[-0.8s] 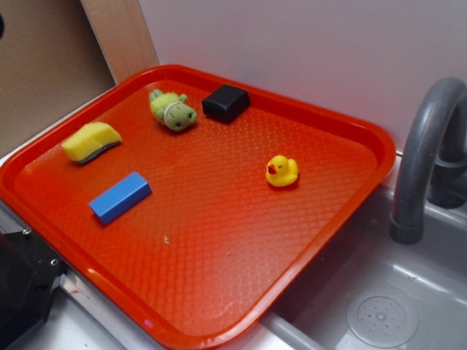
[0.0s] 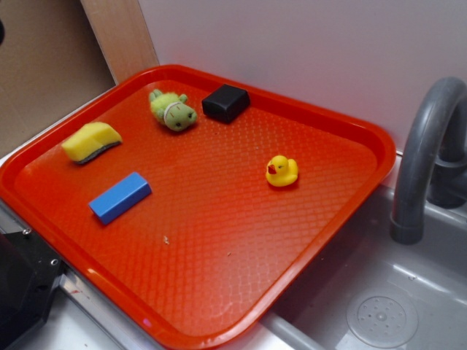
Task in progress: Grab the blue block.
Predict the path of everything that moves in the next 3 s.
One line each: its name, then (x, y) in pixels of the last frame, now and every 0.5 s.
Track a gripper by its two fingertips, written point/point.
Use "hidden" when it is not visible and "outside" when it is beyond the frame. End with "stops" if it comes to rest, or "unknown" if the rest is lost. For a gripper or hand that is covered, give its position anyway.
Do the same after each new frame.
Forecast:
blue rectangular block: (120, 198) (120, 198) (120, 198) (119, 198) (114, 199) (98, 162) (84, 41)
black robot gripper: outside (90, 157)/(42, 122) (122, 206)/(80, 166) (136, 219)/(103, 182) (132, 220)/(104, 188) (120, 179)/(87, 151) (114, 48)/(64, 31)

